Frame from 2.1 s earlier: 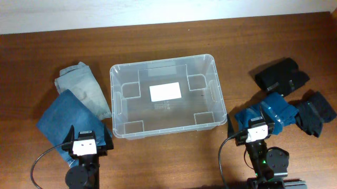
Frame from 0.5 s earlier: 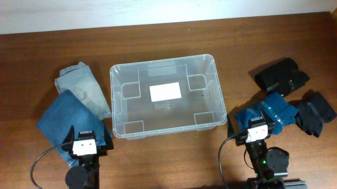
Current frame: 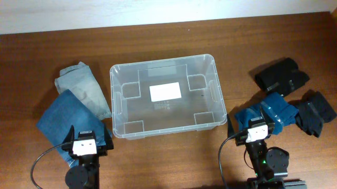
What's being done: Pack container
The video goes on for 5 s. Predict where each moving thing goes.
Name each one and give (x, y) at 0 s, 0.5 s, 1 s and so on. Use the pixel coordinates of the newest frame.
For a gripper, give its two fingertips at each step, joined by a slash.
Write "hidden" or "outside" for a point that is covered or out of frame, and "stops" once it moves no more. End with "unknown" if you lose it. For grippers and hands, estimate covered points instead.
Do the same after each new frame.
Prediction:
teal taped garment bundle: (266, 117) (266, 117) (266, 117) (266, 117) (266, 117) (266, 117) (266, 117) (266, 117) (266, 116) (266, 103) (229, 89)
robot's left gripper: (74, 126)/(104, 123) (74, 126)/(104, 123) (74, 126)/(104, 123) (74, 126)/(104, 123) (74, 126)/(104, 123) (71, 125)/(101, 120) (67, 102)/(98, 97) (70, 101)/(100, 96) stops
robot's right gripper: (229, 115)/(256, 108) (229, 115)/(256, 108) (229, 115)/(256, 108) (229, 115)/(256, 108) (229, 115)/(256, 108) (232, 116)/(260, 111) (254, 107)/(283, 115) (275, 117)/(291, 135) (267, 115)/(278, 129) (269, 117)/(271, 120) (246, 69)/(250, 69)

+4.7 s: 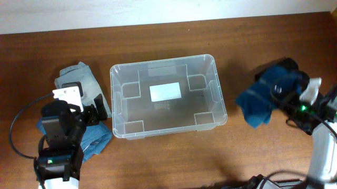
teal taped garment bundle: (267, 94) (203, 85) (172, 92) (149, 102) (144, 104) stops
black taped garment bundle: (281, 79) (281, 79) (281, 79) (281, 79) (281, 79) (281, 79) (281, 79) (281, 79) (281, 78) (278, 76) (226, 70)
robot's left gripper: (71, 100)/(100, 96) (71, 100)/(100, 96) (43, 111)/(72, 99) stops
robot's right gripper: (272, 93)/(275, 96) (210, 76)/(214, 74) (160, 87)/(164, 86) (146, 103)/(150, 102) (143, 106)/(164, 100) (235, 49)/(264, 55) (284, 74)/(302, 89) (276, 79)/(292, 93) (278, 81)/(284, 88) (279, 79)/(283, 82) (231, 70)/(237, 68)

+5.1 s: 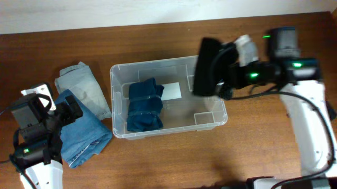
black taped garment bundle: (213, 68) (208, 78) (202, 88) (196, 98) stops
charcoal taped garment bundle: (313, 113) (313, 113) (313, 113) (313, 113) (313, 113) (313, 113) (309, 108) (288, 84) (215, 72) (182, 83) (179, 92)
robot's right gripper: (217, 77)/(222, 75) (192, 96)/(196, 93) (187, 95)/(206, 87) (255, 56)/(283, 63) (323, 98)/outside (310, 107)/(321, 128) (313, 112)/(315, 115) (291, 88)/(292, 89) (221, 61)/(222, 61) (178, 81)/(178, 81) (168, 89)/(186, 88)

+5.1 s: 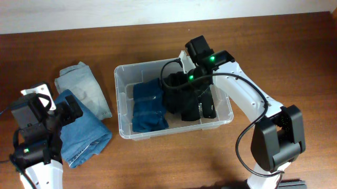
folded dark blue jeans: (74, 128) (74, 128) (74, 128) (74, 128) (74, 128) (76, 126) (79, 122) (82, 119) (83, 115) (85, 111) (117, 74)
folded light blue jeans: (83, 93) (83, 93) (83, 93) (83, 93) (83, 93) (85, 92) (87, 89) (89, 86) stops
robot's left gripper: (44, 111)/(73, 99) (44, 111)/(73, 99) (44, 110)/(73, 99) (44, 110)/(73, 99) (32, 143)/(53, 121) (50, 151)/(64, 130) (51, 151)/(66, 132) (63, 130)/(74, 117) (73, 126)/(75, 124) (69, 118)/(70, 117) (65, 80)/(67, 79)
robot's right gripper: (167, 90)/(186, 89) (186, 80)/(193, 78) (179, 101)/(185, 99) (175, 70)/(198, 60) (228, 64)/(255, 63) (228, 64)/(255, 63) (228, 64)/(255, 63) (228, 64)/(255, 63) (228, 64)/(255, 63) (228, 64)/(255, 63) (246, 58)/(275, 60)

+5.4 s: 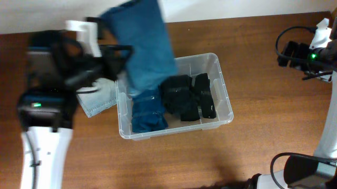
folded dark blue jeans: (143, 44) (203, 76) (199, 93) (187, 96) stops
folded light blue jeans: (91, 85) (91, 85) (91, 85) (91, 85) (91, 85) (91, 85) (91, 85) (91, 85) (94, 83) (96, 82) (101, 76)
robot's left gripper: (129, 48)/(132, 49) (197, 69)/(200, 69) (192, 83)/(198, 82) (173, 82)/(186, 81) (177, 94)/(177, 94) (144, 74)/(162, 73) (59, 86)/(79, 71) (78, 97)/(95, 84) (78, 96)/(95, 84) (90, 89)/(93, 86) (87, 81)/(90, 78)

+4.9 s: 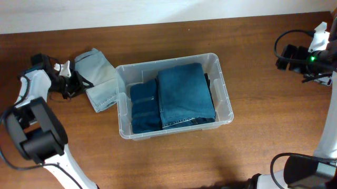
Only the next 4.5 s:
folded light blue jeans: (98, 80) (109, 60) (122, 68) (136, 83) (150, 98) stops
robot's left gripper: (89, 86)/(92, 83) (85, 60)/(89, 59) (154, 77)/(158, 77) (145, 103)/(149, 102) (127, 103)/(144, 100) (135, 67)/(138, 67) (160, 89)/(162, 89) (155, 84)/(158, 85) (158, 117)/(160, 118) (88, 79)/(117, 74)
robot's right gripper: (277, 63)/(306, 74) (277, 63)/(306, 74) (277, 64)/(306, 74) (277, 64)/(306, 74) (277, 64)/(306, 74) (277, 64)/(306, 74) (277, 64)/(305, 74) (277, 64)/(305, 74) (277, 64)/(305, 74) (245, 55)/(274, 55)

